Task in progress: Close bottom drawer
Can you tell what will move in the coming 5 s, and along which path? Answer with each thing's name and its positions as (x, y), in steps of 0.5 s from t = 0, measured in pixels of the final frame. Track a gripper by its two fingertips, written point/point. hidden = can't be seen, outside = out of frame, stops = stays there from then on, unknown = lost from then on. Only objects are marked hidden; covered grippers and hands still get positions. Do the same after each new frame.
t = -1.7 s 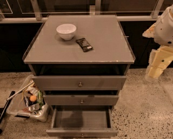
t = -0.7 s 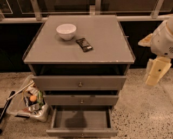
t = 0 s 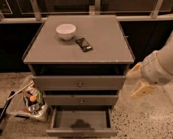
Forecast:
robot gripper with yellow fingers: (126, 76)/(131, 97) (124, 82)/(126, 100) (121, 89)/(121, 102) (118, 96)/(116, 105) (114, 102)/(112, 109) (113, 103)/(112, 108) (111, 105)/(109, 110) (107, 109)/(106, 114) (105, 115)/(104, 119) (105, 118)/(103, 123) (104, 118)/(103, 123)

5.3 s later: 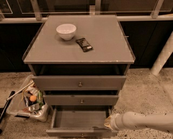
robot gripper with yellow fingers: (105, 121)/(104, 125) (107, 126)/(106, 130) (104, 131)/(103, 134) (99, 135)/(98, 138) (98, 136)/(97, 138) (99, 136)/(98, 138) (99, 133)/(99, 137) (98, 134)/(98, 138) (97, 133)/(98, 138) (97, 131)/(98, 138) (97, 129)/(99, 138)

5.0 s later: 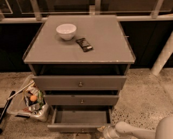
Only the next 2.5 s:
grey drawer with metal knob: (82, 118) (82, 115) (82, 112) (82, 111) (82, 110) (82, 109)
robot gripper with yellow fingers: (97, 129)/(99, 138) (95, 125)/(95, 132) (92, 121)/(91, 126) (93, 119)/(92, 124) (94, 118)/(92, 123) (94, 116)/(93, 122)

